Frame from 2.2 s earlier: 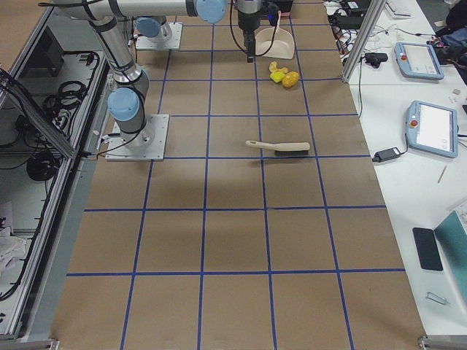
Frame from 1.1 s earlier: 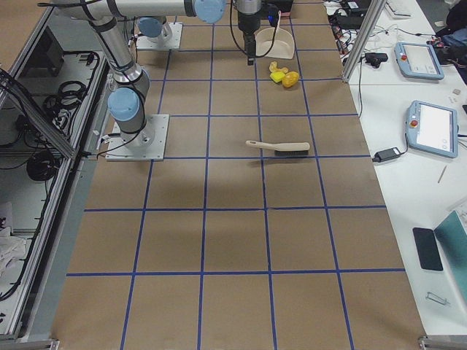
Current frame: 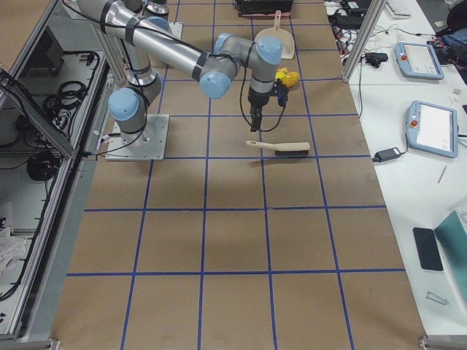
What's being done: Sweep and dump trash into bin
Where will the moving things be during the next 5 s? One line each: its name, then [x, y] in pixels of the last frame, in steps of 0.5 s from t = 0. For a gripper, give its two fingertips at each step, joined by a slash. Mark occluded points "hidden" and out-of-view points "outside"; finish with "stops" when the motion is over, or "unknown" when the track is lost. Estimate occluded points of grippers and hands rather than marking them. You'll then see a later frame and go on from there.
cream hand brush with black bristles: [282, 148] [282, 148] [282, 148] [282, 148] [282, 147] [284, 143] [287, 140] [289, 129] [291, 111] [292, 97] [288, 91]
robot's left gripper: outside/[264, 2] [284, 6]/[269, 8] [288, 10]/[274, 12] [290, 17]/[275, 18] [288, 21]/[274, 21] [287, 21]/[273, 21] [285, 22]/[271, 21] [283, 22]/[269, 21] [281, 23]/[270, 22] stops
robot's right gripper: [252, 115]/[253, 131] [254, 130]/[257, 147] [255, 138]/[258, 154] [256, 139]/[258, 153] [255, 141]/[256, 152] [255, 144]/[256, 150] [257, 142]/[257, 147] [264, 126]/[265, 131] [266, 106]/[266, 110] [266, 90]/[266, 94] [262, 82]/[261, 86]

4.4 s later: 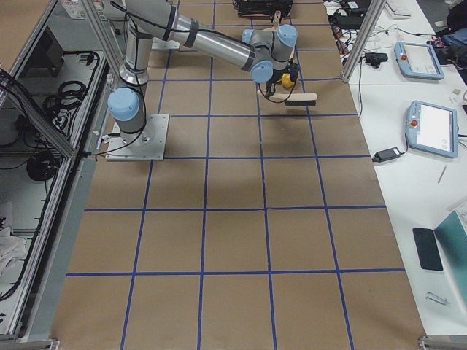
cream hand brush with black bristles: [293, 98] [289, 93] [285, 87] [282, 81] [280, 71] [277, 64] [275, 57] [271, 50] [268, 43] [267, 35] [269, 29]
orange potato-like lump: [290, 79] [291, 78] [292, 78] [294, 75] [296, 68] [295, 62] [294, 56] [292, 51] [290, 47] [287, 46] [286, 45]
yellow sponge piece: hidden hidden hidden [280, 73] [281, 67] [281, 60] [280, 53] [279, 49] [277, 45] [273, 44] [273, 44]
curved golden bread piece: hidden hidden hidden [277, 68] [273, 62] [271, 56] [270, 49] [268, 45] [266, 42] stops
robot's right gripper: [267, 94]/[267, 98] [263, 84]/[263, 88] [259, 78]/[258, 82] [256, 73]/[255, 76] [255, 64]/[254, 68] [253, 59]/[252, 62] [251, 53]/[250, 56] [249, 46]/[248, 49] [244, 39]/[243, 42] [241, 29]/[240, 33] [245, 23]/[244, 27]

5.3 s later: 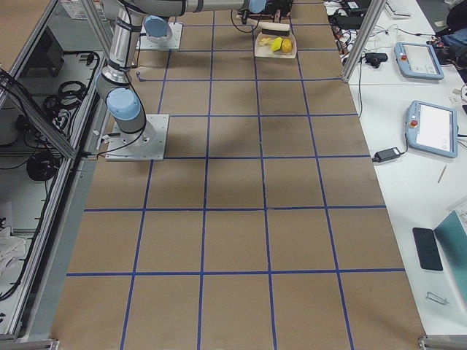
cream hand brush with black bristles: [271, 27] [281, 45] [292, 63] [300, 81] [298, 99] [295, 116] [292, 127] [289, 136] [287, 140] [286, 143] [285, 145]
beige dustpan: [276, 42] [275, 32] [275, 22] [274, 13] [271, 6] [269, 1] hidden hidden hidden hidden hidden
robot's left gripper: [279, 23]/[274, 22] [280, 22]/[275, 22] [280, 19]/[275, 19] [275, 4]/[270, 4] outside outside outside outside outside outside outside
robot's right gripper: [245, 21]/[244, 25] [251, 30]/[250, 34] [265, 50]/[265, 54] [272, 82]/[273, 86] [272, 103]/[274, 108] [267, 114]/[268, 119] [262, 128]/[263, 133] [261, 134]/[262, 139] [261, 137]/[261, 142] stops

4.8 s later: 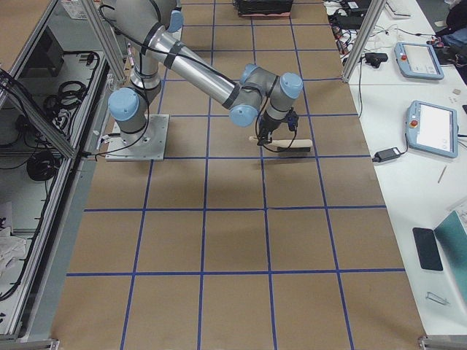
beige dustpan: hidden hidden hidden hidden hidden hidden hidden hidden [284, 4] [284, 19] [281, 33]
robot's left gripper: outside outside outside outside outside outside outside outside outside [285, 2]/[280, 1] [283, 16]/[278, 15]
robot's right gripper: [258, 140]/[259, 145] [259, 141]/[259, 146] [258, 142]/[259, 147] [258, 142]/[259, 147] [258, 142]/[259, 148] [260, 136]/[261, 150] [263, 125]/[265, 141] [265, 104]/[268, 120] [262, 78]/[264, 92] [262, 58]/[265, 73] [256, 53]/[259, 69]

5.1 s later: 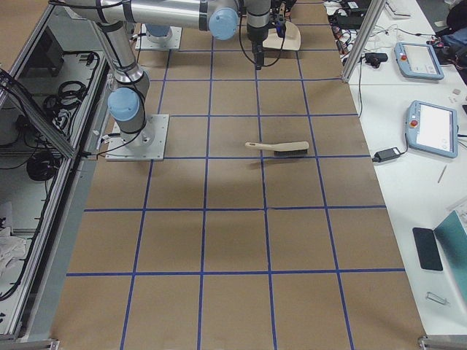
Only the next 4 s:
robot's left gripper: [283, 17]/[278, 16] [281, 21]/[276, 20] [281, 22]/[275, 21] [287, 10]/[273, 9] outside outside outside outside outside

